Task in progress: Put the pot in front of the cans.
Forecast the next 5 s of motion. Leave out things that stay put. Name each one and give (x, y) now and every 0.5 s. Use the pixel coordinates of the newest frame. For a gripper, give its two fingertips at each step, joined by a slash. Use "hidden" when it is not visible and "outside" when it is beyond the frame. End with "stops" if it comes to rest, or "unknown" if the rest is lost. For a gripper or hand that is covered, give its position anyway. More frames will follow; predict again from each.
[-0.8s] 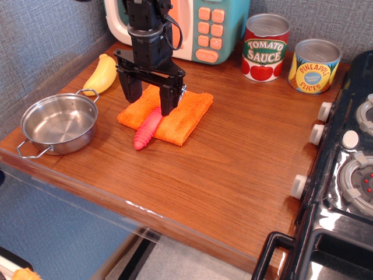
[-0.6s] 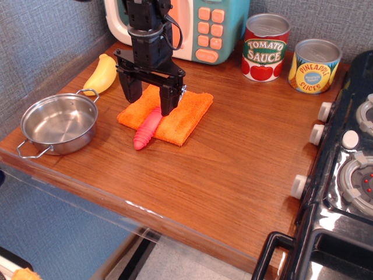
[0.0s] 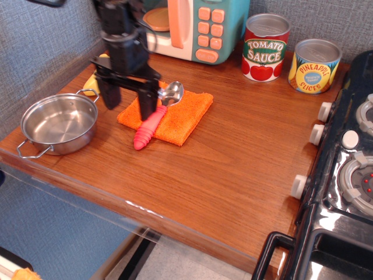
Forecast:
small steel pot: (59, 124) (59, 124) (59, 124) (61, 122) (57, 119) (72, 124) (169, 111) (240, 120) (256, 125) stops
black robot gripper: (111, 108)/(146, 120) (80, 113)/(113, 125) (69, 129)/(103, 141) (78, 132)/(100, 140) (80, 132)/(93, 137) (104, 130)/(112, 133) (202, 121)/(210, 123) (270, 131)/(279, 134) (281, 139)/(299, 143) (262, 135)/(299, 141) (231, 90)/(281, 100)

